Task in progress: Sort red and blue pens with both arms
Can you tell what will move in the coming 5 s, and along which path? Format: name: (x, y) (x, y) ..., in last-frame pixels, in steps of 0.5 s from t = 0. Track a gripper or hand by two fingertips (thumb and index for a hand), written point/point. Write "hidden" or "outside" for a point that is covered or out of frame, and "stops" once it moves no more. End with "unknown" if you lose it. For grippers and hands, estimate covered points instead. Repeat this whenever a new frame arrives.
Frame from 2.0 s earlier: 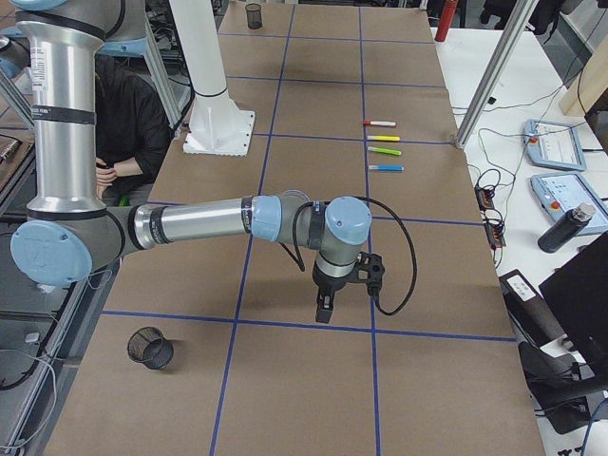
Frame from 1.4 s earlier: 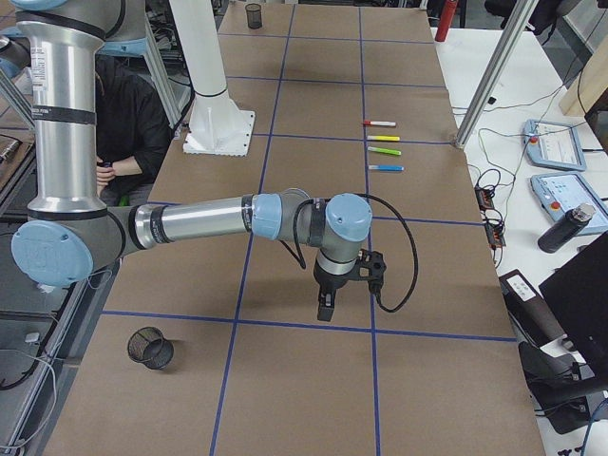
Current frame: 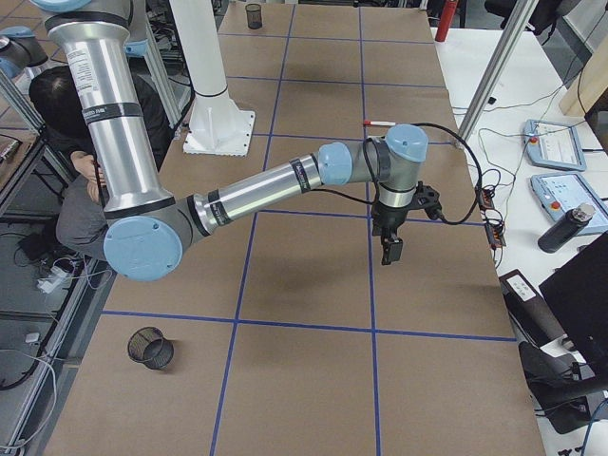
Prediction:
hand on the left: (101, 172)/(105, 181) (102, 168)/(108, 177) (104, 165)/(111, 174) (104, 166)/(111, 175) (107, 182)/(112, 192) (110, 198)/(112, 209) (114, 215)/(113, 226) stops
hand on the right: (93, 184)/(95, 200) (93, 184)/(95, 200) (93, 183)/(95, 199) (93, 183)/(95, 199) (100, 193)/(102, 208) (108, 204)/(110, 217) (115, 214)/(117, 226) stops
robot's left gripper: outside/(353, 8) (376, 23)/(372, 32) (385, 49)/(382, 58) (380, 80)/(380, 91) (377, 100)/(377, 112) (373, 111)/(373, 122) (373, 115)/(373, 124) (372, 117)/(371, 125) (370, 120)/(369, 127) stops
robot's right gripper: (375, 237)/(385, 264) (389, 227)/(396, 252) (387, 216)/(392, 239) (388, 190)/(392, 212) (391, 174)/(393, 196) (389, 166)/(391, 187) stops

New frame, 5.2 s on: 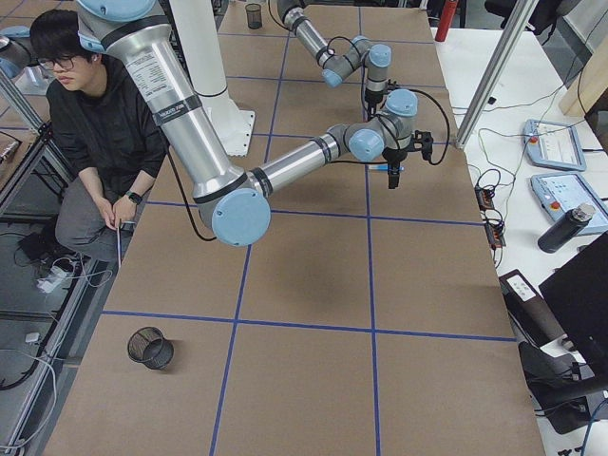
white pen with red cap: hidden hidden hidden hidden (389, 67) (388, 67) (387, 67) (387, 67) (388, 64) (389, 61) (389, 55)
robot's left gripper: (368, 123)/(368, 126) (374, 118)/(374, 120) (385, 103)/(385, 105) (388, 84)/(389, 86) (378, 72)/(379, 73) (376, 69)/(376, 71) (376, 70)/(376, 71) (375, 70)/(376, 71) (375, 70)/(376, 71) (376, 69)/(377, 70) (378, 57)/(378, 59)
robot's right gripper: (391, 166)/(392, 188) (390, 165)/(391, 186) (385, 159)/(385, 179) (385, 151)/(385, 168) (385, 157)/(386, 171) (380, 160)/(382, 172) (377, 161)/(379, 172) (376, 165)/(378, 173) (377, 167)/(377, 170) (381, 160)/(382, 163) (380, 161)/(382, 164)

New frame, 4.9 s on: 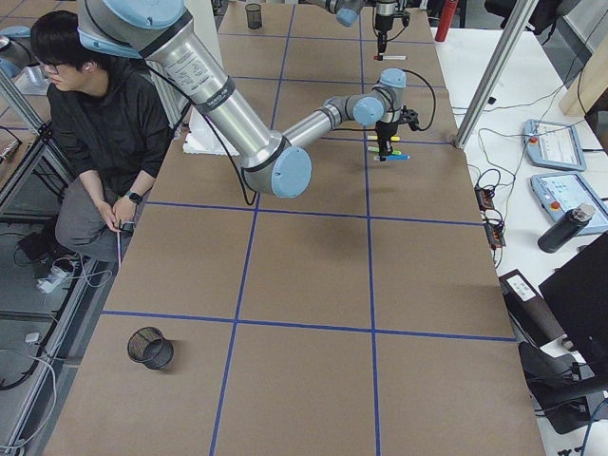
blue pen: (391, 158) (383, 186) (374, 213) (366, 241) (316, 272) (266, 302) (218, 323) (176, 318) (148, 319) (134, 322) (130, 325)
white pen with red cap: (389, 58) (387, 41) (384, 24) (382, 8) hidden hidden hidden hidden hidden hidden hidden
hand on the left: (117, 220)/(118, 231) (117, 220)/(118, 230) (117, 220)/(118, 230) (117, 219)/(119, 229) (113, 216)/(115, 226) (109, 212)/(110, 222) (107, 209)/(108, 219) (107, 209)/(109, 219) (110, 207)/(111, 218) (115, 205)/(112, 215) (119, 203)/(112, 214)
hand on the right: (116, 216)/(119, 227) (116, 215)/(119, 227) (116, 215)/(119, 226) (116, 215)/(119, 226) (116, 212)/(118, 223) (116, 209)/(118, 221) (116, 207)/(118, 219) (116, 207)/(118, 219) (115, 208)/(118, 219) (117, 206)/(121, 216) (119, 203)/(123, 213)
robot's left gripper: (378, 60)/(378, 61) (375, 44)/(375, 46) (374, 32)/(373, 34) (370, 8)/(369, 10) outside outside outside stops
robot's right gripper: (381, 158)/(382, 161) (378, 186)/(380, 189) (375, 212)/(378, 214) (355, 242)/(358, 245) (323, 286)/(325, 289) (264, 319)/(265, 325) (202, 311)/(200, 318) (164, 308)/(162, 315) (135, 312)/(132, 319) (126, 317)/(122, 324) (122, 320)/(119, 326)

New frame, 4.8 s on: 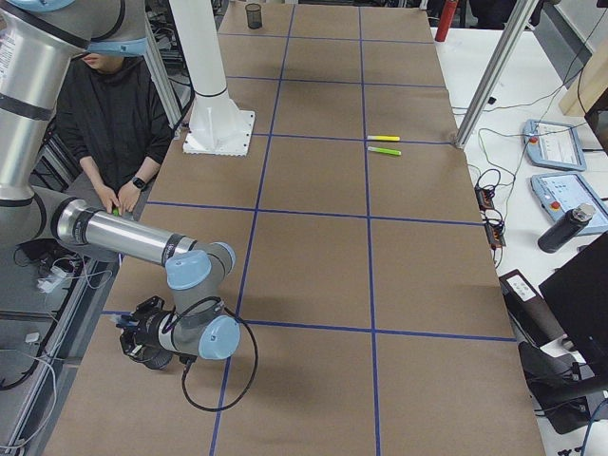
blue pen: (131, 324) (129, 327) (128, 329) (134, 337) (141, 344) stops
hand on the right: (119, 203)/(123, 214) (119, 202)/(123, 212) (119, 202)/(123, 211) (119, 201)/(123, 211) (119, 201)/(123, 211) (119, 201)/(123, 211) (119, 201)/(123, 210) (119, 200)/(123, 210) (128, 192)/(130, 201) (138, 183)/(139, 192) (138, 182)/(139, 192)
robot's right gripper: (124, 318)/(121, 325) (121, 321)/(117, 327) (121, 323)/(116, 329) (125, 320)/(117, 332) (156, 314)/(137, 349) (203, 325)/(189, 361) (258, 338)/(246, 371) (316, 323)/(306, 354) (350, 286)/(343, 315) (362, 259)/(356, 287) (364, 248)/(357, 274)

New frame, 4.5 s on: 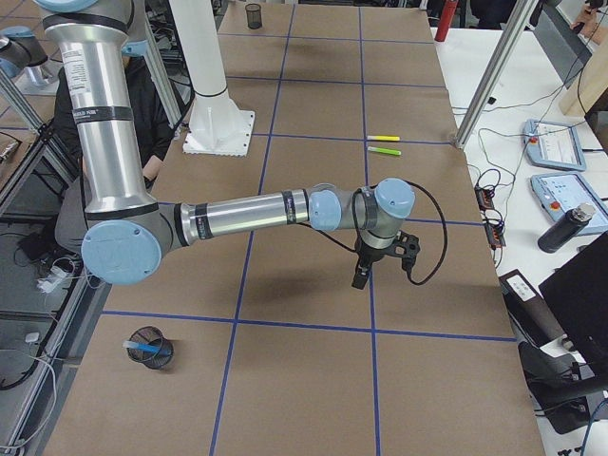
robot's left gripper: outside outside outside outside outside outside/(248, 1) outside outside outside outside outside
robot's right gripper: (362, 259)/(356, 287) (364, 248)/(358, 274) (367, 244)/(360, 271) (366, 244)/(358, 269) (366, 241)/(359, 267) (366, 240)/(359, 266) (366, 232)/(358, 259) (369, 225)/(363, 252) (371, 219)/(366, 245) (373, 218)/(368, 244) (372, 235)/(367, 261)

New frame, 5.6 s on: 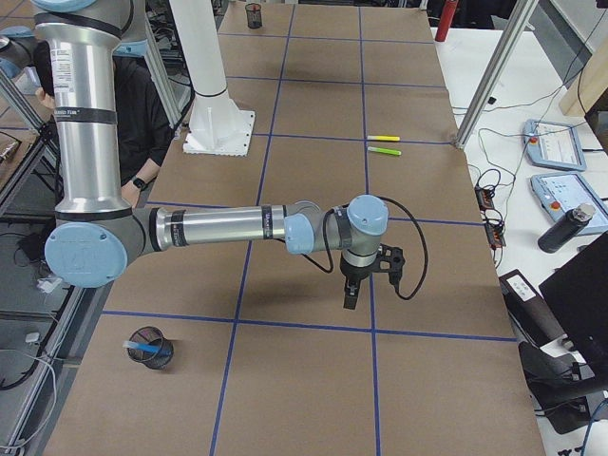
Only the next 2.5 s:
robot's right gripper: (352, 275)/(349, 304) (336, 289)/(331, 321) (336, 287)/(328, 319) stops

